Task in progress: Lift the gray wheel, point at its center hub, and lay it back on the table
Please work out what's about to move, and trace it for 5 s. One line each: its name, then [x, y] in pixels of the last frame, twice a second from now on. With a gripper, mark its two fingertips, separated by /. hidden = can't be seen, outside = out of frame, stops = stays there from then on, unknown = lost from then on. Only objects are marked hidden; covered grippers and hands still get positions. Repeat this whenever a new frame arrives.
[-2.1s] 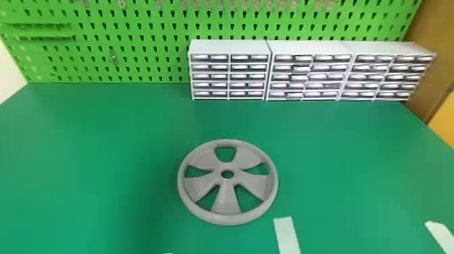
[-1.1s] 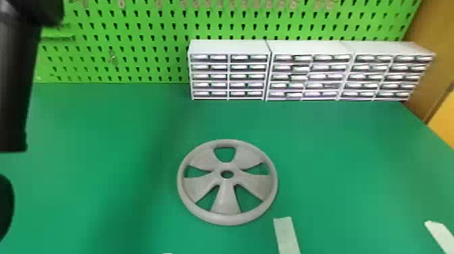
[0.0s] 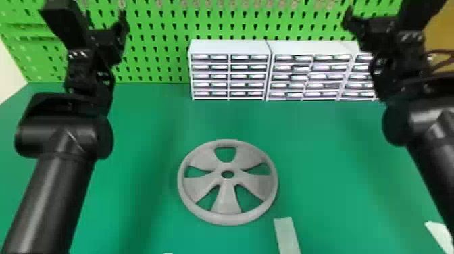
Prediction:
robot's left gripper: [92, 14]/[122, 13] [111, 66]/[138, 66] [124, 98]/[148, 96] [137, 123]/[161, 122] [145, 125]/[169, 126] [144, 118]/[168, 118] [144, 117]/[167, 117] stops
robot's right gripper: [353, 6]/[402, 5] [328, 63]/[370, 62] [309, 98]/[348, 97] [302, 126]/[339, 125] [302, 130]/[340, 129] [305, 126]/[343, 126] [303, 124]/[341, 124] stops

